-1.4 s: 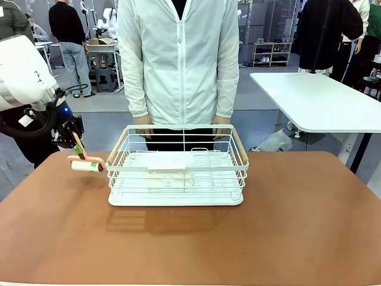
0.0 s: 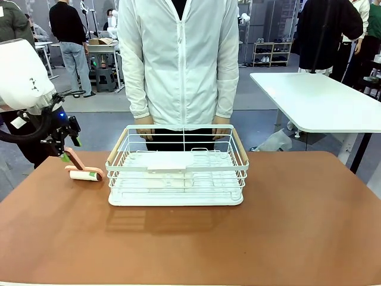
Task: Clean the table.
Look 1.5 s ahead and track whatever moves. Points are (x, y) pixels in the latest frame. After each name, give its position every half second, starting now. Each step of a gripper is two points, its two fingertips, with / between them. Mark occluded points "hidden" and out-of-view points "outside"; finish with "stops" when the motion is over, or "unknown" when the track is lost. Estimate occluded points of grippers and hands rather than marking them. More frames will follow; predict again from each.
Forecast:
pink lint roller: (83, 169) (80, 181) stops
robot's left gripper: (78, 145)/(65, 161) (65, 140)/(47, 156) (62, 139)/(43, 154) (62, 139)/(43, 154)

